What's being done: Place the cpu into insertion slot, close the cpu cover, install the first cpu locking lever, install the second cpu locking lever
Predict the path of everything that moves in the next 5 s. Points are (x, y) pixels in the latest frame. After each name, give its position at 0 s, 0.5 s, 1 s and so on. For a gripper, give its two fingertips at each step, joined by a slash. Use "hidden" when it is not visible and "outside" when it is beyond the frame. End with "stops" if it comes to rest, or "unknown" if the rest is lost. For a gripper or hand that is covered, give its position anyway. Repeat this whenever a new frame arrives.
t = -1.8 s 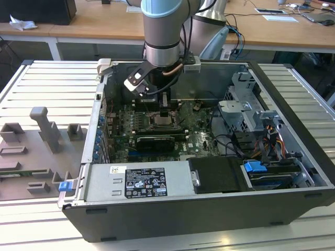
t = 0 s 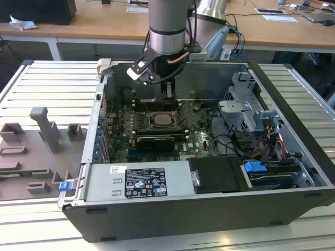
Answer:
gripper: (168, 109)/(168, 108) (169, 105)/(169, 105) (172, 104)/(172, 104) (173, 101)/(173, 101) (181, 101)/(181, 101) (187, 103)/(187, 103) (190, 103)/(190, 103) (196, 105)/(196, 104) (195, 107)/(195, 107) (192, 107)/(192, 107) (187, 109)/(187, 108)

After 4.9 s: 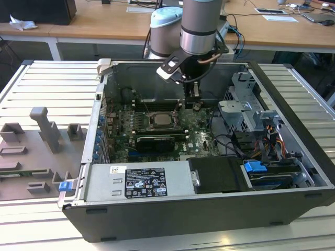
metal cpu cover: (176, 109) (173, 112) (169, 114) (165, 117) (163, 118) stops
metal cpu locking lever: (183, 120) (177, 122) (172, 123) (167, 124) (164, 125) stops
gripper: (188, 108)/(188, 108) (181, 110)/(181, 110) (176, 112)/(176, 112) (172, 114)/(172, 114) (169, 114)/(169, 114) (167, 114)/(167, 114) (166, 114)/(166, 114) (166, 113)/(166, 113) (166, 109)/(166, 109) (166, 105)/(166, 104) (166, 104)/(166, 104)

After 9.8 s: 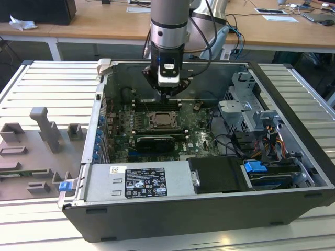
gripper: (165, 103)/(164, 103) (164, 103)/(164, 103) (164, 103)/(164, 103) (164, 103)/(164, 103) (164, 103)/(163, 103) (163, 103)/(163, 103) (161, 103)/(161, 103) (156, 103)/(156, 103) (149, 103)/(149, 103) (146, 103)/(145, 103) (140, 103)/(140, 103)

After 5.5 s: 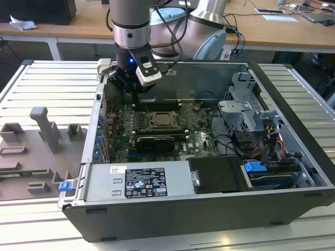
metal cpu locking lever: (146, 107) (146, 107) (149, 107) (156, 107) (157, 107) (159, 107) stops
gripper: (136, 103)/(135, 103) (136, 101)/(136, 101) (142, 101)/(142, 101) (152, 101)/(152, 101) (161, 101)/(161, 101) (162, 100)/(162, 100) (162, 101)/(162, 101) (163, 102)/(163, 102) (165, 105)/(164, 105) stops

